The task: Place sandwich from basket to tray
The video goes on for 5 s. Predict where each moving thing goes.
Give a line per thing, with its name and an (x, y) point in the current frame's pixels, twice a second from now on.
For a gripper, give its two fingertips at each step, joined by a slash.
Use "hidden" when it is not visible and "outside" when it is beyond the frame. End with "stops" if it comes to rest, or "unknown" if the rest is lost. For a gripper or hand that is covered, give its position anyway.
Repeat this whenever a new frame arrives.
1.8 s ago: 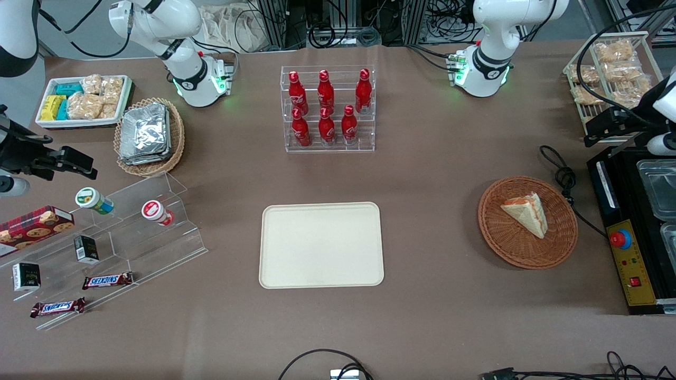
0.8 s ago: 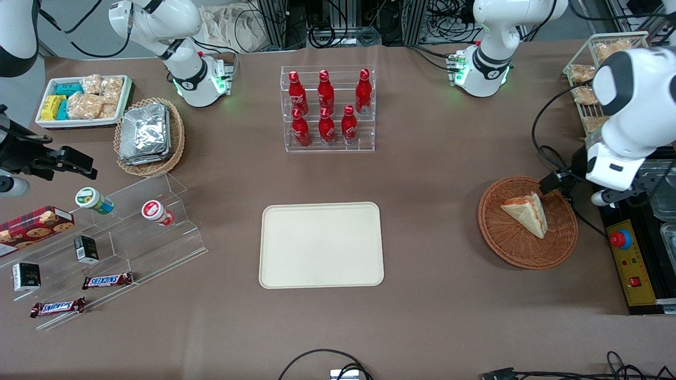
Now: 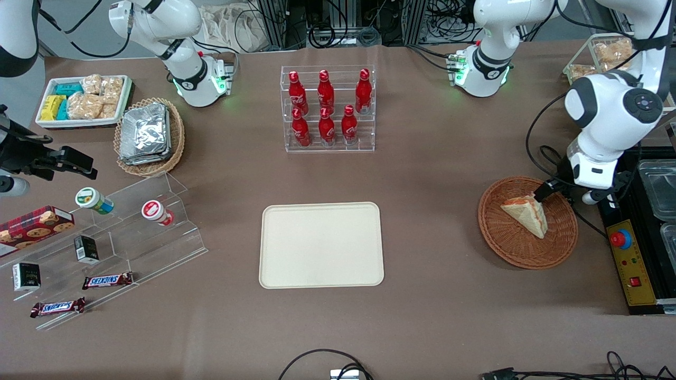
triangular sandwich: (527, 213) (527, 213) (527, 213) (527, 213) (528, 215) (529, 217) (529, 220) (525, 222) (498, 227) (459, 232) (408, 238)
gripper: (538, 199)/(560, 185) (530, 209)/(550, 194) (526, 215)/(544, 199) (523, 215)/(537, 203) (527, 214)/(532, 210) (528, 211)/(533, 209) (532, 207)/(539, 208) (530, 210)/(537, 211) (513, 209)/(521, 210) (455, 217)/(463, 218) (406, 224)/(413, 225)

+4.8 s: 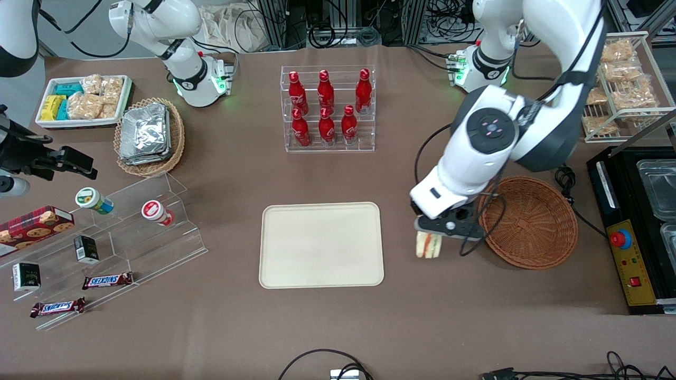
triangular sandwich: (428, 235) (387, 241) (369, 241) (361, 240) stops
gripper: (427, 220)/(435, 221) (385, 229)/(392, 229) (364, 232)/(370, 232) (357, 233)/(363, 233) (352, 233)/(365, 234) (343, 236)/(372, 235) (360, 249)/(392, 243) (422, 257)/(458, 244) (486, 236)/(527, 226) (516, 211)/(561, 204) (556, 191)/(602, 187)

